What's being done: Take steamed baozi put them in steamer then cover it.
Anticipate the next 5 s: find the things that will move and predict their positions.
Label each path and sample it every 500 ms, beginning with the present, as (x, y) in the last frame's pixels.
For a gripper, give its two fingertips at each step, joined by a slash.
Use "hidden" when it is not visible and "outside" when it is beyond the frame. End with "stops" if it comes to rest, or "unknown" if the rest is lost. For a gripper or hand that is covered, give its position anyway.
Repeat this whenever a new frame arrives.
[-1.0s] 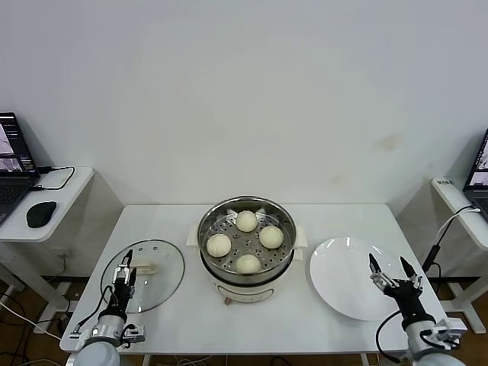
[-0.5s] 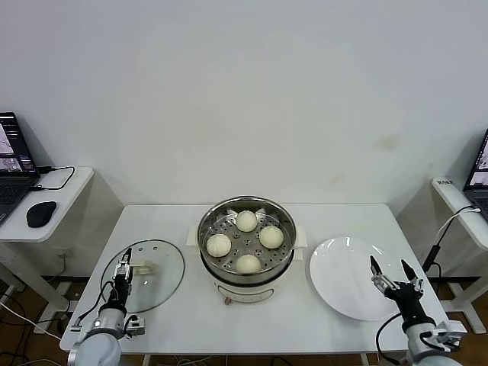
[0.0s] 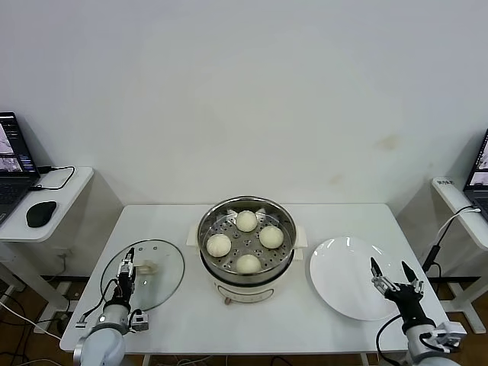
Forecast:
glass lid with cream handle: (143, 275) (143, 275) (143, 275) (142, 275) (139, 272) (135, 263) (130, 254) (163, 243) (200, 233) (235, 228) (253, 230)
robot's left gripper: (132, 248)/(134, 267) (131, 245)/(136, 264) (130, 244)/(135, 262) (133, 252)/(136, 259) (131, 256)/(132, 258) (126, 250)/(127, 252) (119, 231)/(120, 233) (146, 216)/(147, 218) (186, 206)/(187, 208) (229, 195)/(230, 197) (248, 200)/(248, 202)
robot's right gripper: (400, 263)/(372, 258) (402, 265)/(373, 260) (402, 265)/(373, 261) (402, 267)/(373, 262) (401, 266)/(373, 262) (398, 259)/(369, 256) (393, 254)/(364, 251) (398, 259)/(368, 256) (405, 266)/(374, 262) stops

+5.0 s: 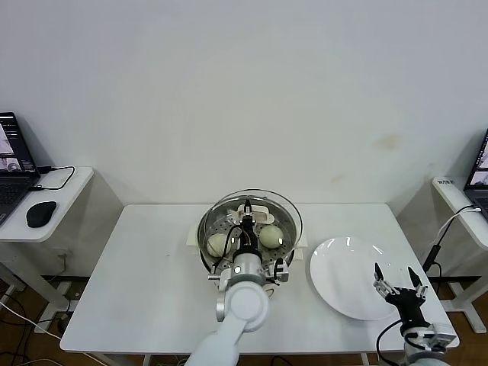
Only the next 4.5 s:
robot's left gripper: (248, 200)/(248, 202) (246, 204)/(246, 206) (242, 207)/(242, 209) (242, 208)/(242, 210) (243, 211)/(243, 213) (245, 206)/(248, 222) (235, 201)/(242, 224) (192, 204)/(216, 227) (157, 257)/(191, 268) (134, 291)/(169, 296)
robot's right gripper: (408, 268)/(377, 263) (408, 267)/(378, 263) (408, 268)/(377, 263) (408, 269)/(377, 264) (408, 269)/(377, 264) (409, 269)/(378, 264) (406, 272)/(375, 267) (391, 273)/(361, 271) (369, 281)/(340, 282) (356, 287)/(327, 291)

